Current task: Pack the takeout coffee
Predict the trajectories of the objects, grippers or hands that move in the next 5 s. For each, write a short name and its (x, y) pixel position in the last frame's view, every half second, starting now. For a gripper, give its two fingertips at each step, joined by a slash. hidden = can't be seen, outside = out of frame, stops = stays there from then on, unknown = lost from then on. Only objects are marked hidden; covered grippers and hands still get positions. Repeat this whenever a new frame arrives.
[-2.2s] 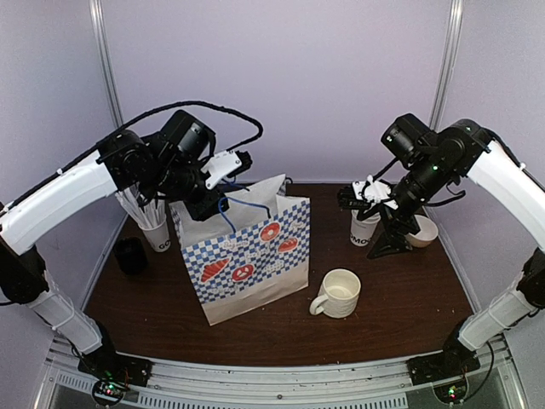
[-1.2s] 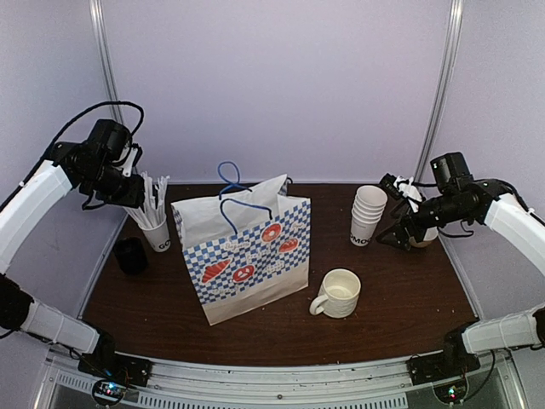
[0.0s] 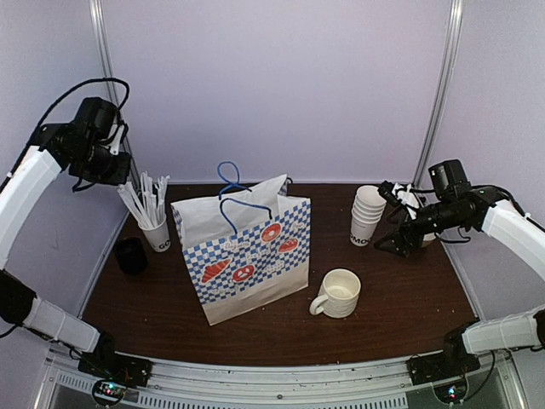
white paper-wrapped straw: (139, 199) (139, 157) (154, 161) (193, 194) (232, 210) (247, 216) hidden hidden hidden hidden hidden
robot's left gripper: (121, 176)/(122, 176) (103, 140)/(104, 140) (104, 143)/(104, 143) (146, 180)/(147, 180) (202, 188)/(203, 188) (200, 196)/(213, 194) (130, 182)/(145, 185) (126, 200)/(144, 202) (138, 196)/(151, 197) (142, 195)/(152, 196) (142, 188)/(153, 189)
robot's right gripper: (374, 245)/(385, 221) (374, 246)/(385, 222) (374, 249)/(385, 224) (375, 249)/(386, 224) (376, 251)/(386, 225) (376, 252)/(386, 226) (376, 254)/(385, 228) stops

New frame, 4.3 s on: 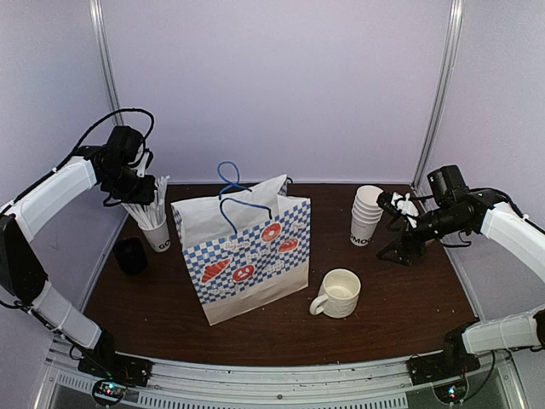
white paper-wrapped straw: (151, 213) (151, 213) (151, 213) (151, 213) (151, 213) (151, 213) (144, 200) (117, 157) (139, 145) (168, 170) (196, 192)
robot's left gripper: (142, 198)/(153, 199) (142, 191)/(153, 192) (143, 187)/(150, 188) (138, 181)/(150, 183) (140, 181)/(153, 183) (144, 187)/(152, 188) (143, 185)/(143, 185) (93, 131)/(93, 131) (110, 107)/(111, 107) (129, 138)/(129, 138) (200, 175)/(201, 175)

